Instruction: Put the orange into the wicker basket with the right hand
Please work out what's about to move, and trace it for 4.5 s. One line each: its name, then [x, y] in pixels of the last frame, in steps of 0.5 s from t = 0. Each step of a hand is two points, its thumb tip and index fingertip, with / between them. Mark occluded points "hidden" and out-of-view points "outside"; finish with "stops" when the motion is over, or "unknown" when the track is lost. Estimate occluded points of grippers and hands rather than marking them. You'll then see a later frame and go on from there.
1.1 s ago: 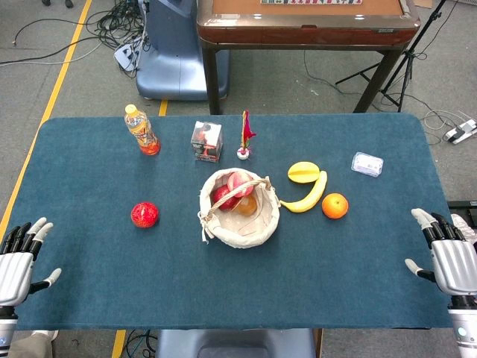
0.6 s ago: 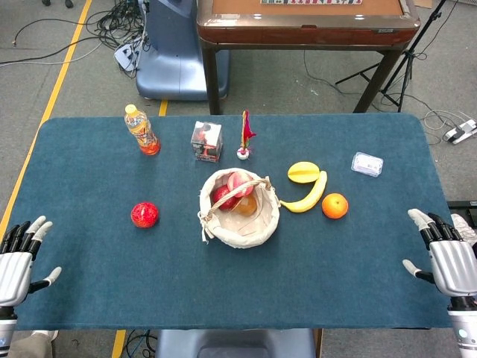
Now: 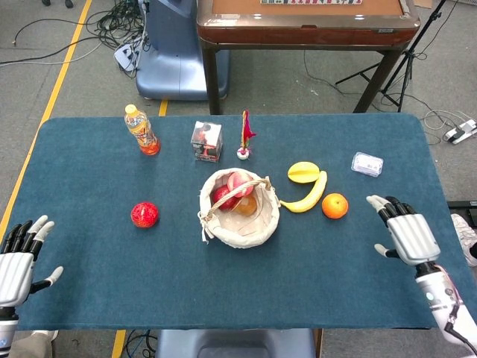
orange: [335, 206] [335, 206] [335, 206] [333, 206] [324, 207] [300, 213] [267, 222] [240, 226] [233, 222] [233, 222]
left hand: [62, 268]/[53, 222] [59, 269]/[51, 224] [58, 270]/[48, 225] [55, 271]/[45, 226] [55, 271]/[44, 225] [56, 270]/[44, 224] [52, 271]/[40, 225] [51, 272]/[39, 226] [51, 270]/[40, 224] [54, 268]/[44, 223]
right hand: [376, 245]/[367, 198] [355, 228]/[344, 185] [343, 223]/[332, 183] [335, 221]/[326, 189] [325, 221]/[317, 193] [303, 229]/[291, 198] [280, 233]/[265, 200] [276, 232]/[258, 196] [316, 231]/[303, 194] [373, 234]/[368, 194]

